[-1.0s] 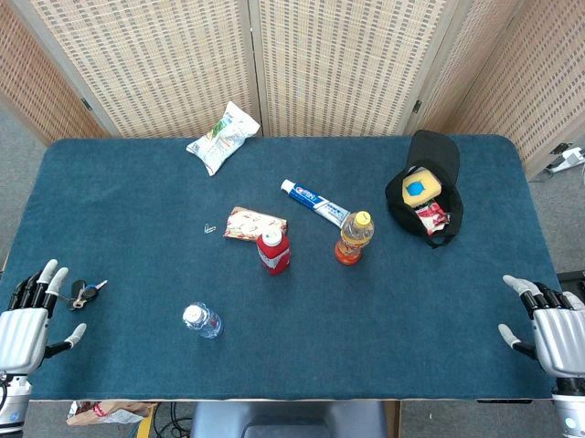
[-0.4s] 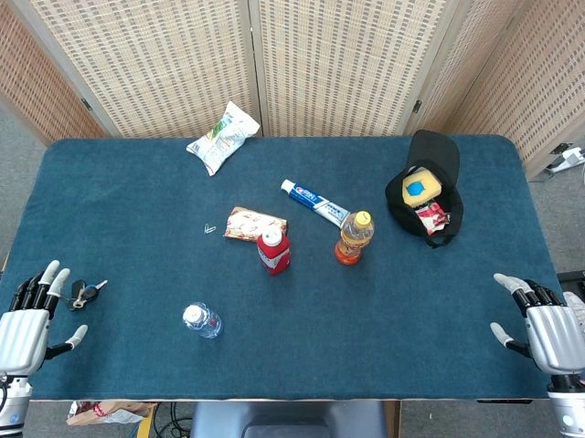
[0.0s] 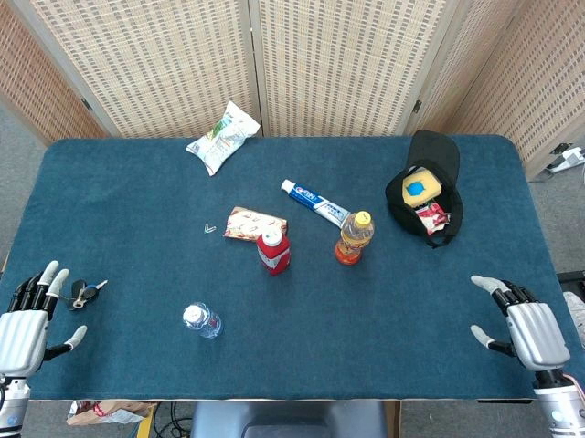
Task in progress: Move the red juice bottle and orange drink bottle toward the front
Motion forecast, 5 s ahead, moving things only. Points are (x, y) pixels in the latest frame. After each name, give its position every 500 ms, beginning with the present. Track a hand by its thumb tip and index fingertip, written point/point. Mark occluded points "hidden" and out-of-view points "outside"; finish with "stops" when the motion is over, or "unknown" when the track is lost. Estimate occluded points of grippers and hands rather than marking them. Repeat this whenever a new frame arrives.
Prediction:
red juice bottle: (273, 251) (273, 251) (273, 251) (273, 251) (273, 251) (273, 251) (270, 251) (270, 253) (273, 276) (269, 309) (266, 317)
right hand: (472, 327)/(472, 278) (432, 335)/(426, 286) (386, 339)/(378, 275) (341, 322)/(338, 257) (308, 300)/(312, 237) (282, 282)/(289, 224) (272, 272)/(275, 227) (269, 268)/(271, 229) (276, 291)/(269, 253) (276, 325)/(261, 287) (274, 334)/(258, 291)

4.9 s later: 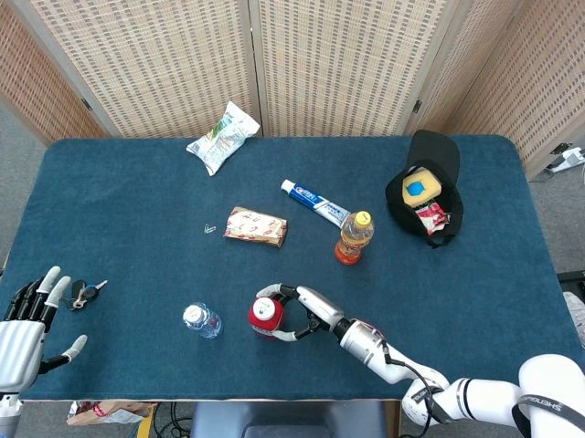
orange drink bottle with yellow cap: (354, 238) (354, 238) (354, 238) (354, 238) (354, 238) (354, 238) (352, 239) (351, 242) (348, 262) (340, 303) (335, 313)
right hand: (273, 333)/(257, 295) (276, 336)/(261, 276) (308, 318)/(296, 253) (360, 289)/(366, 217) (369, 261)/(385, 195) (353, 253)/(369, 192) (339, 253)/(349, 200) (339, 247)/(339, 219) (337, 269)/(333, 241) (331, 314)/(321, 286) (327, 326)/(315, 296)

